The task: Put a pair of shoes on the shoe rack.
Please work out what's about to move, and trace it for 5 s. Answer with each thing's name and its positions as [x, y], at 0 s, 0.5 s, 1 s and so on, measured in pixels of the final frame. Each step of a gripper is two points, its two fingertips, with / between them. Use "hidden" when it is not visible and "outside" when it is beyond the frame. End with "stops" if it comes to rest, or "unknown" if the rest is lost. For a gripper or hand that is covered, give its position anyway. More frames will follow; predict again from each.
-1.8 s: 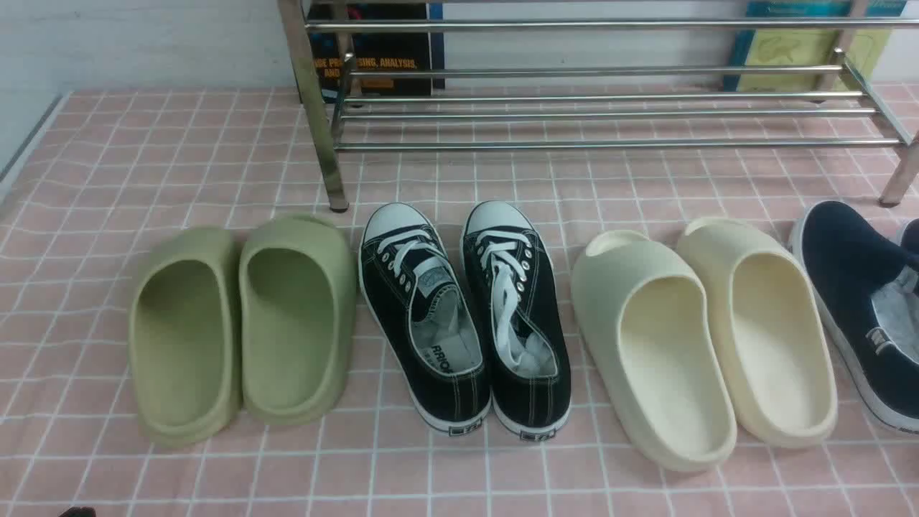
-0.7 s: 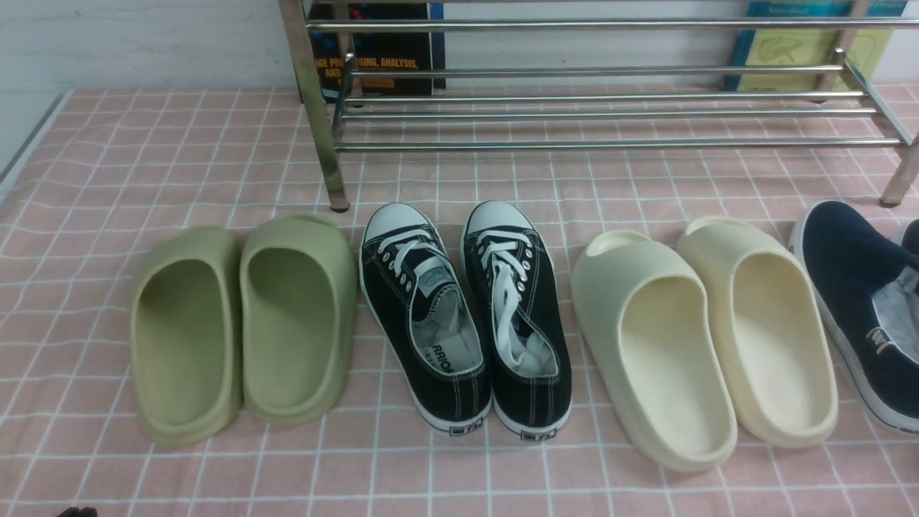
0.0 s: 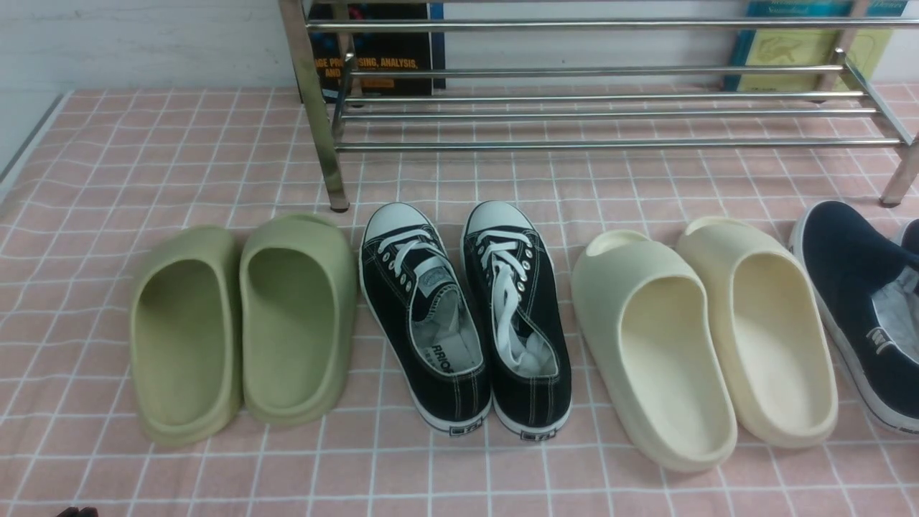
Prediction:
navy canvas shoe: [870, 312] [870, 312] [870, 312] [870, 312] [872, 299] [861, 238] [795, 148] [727, 116] stops
right gripper: outside outside outside [849, 336]/[880, 327] [857, 332]/[880, 323] [845, 278]/[860, 268] [769, 182]/[784, 172] [697, 144]/[714, 134] [712, 126]/[739, 114] [750, 109]/[790, 95] outside

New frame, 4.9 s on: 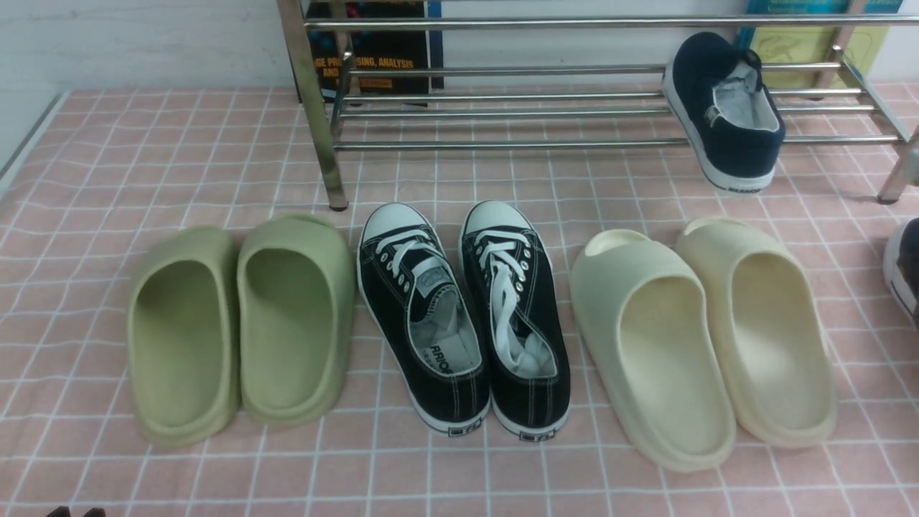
navy canvas shoe: [912, 277] [895, 225] [877, 172] [860, 119] [831, 116] [829, 116] [829, 116] [821, 110] [811, 103] stops
right gripper: outside outside outside [843, 152]/[859, 144] [807, 150]/[826, 140] [819, 110]/[856, 101] [884, 110]/[906, 103] [880, 154]/[895, 148] [856, 199]/[872, 195] outside outside

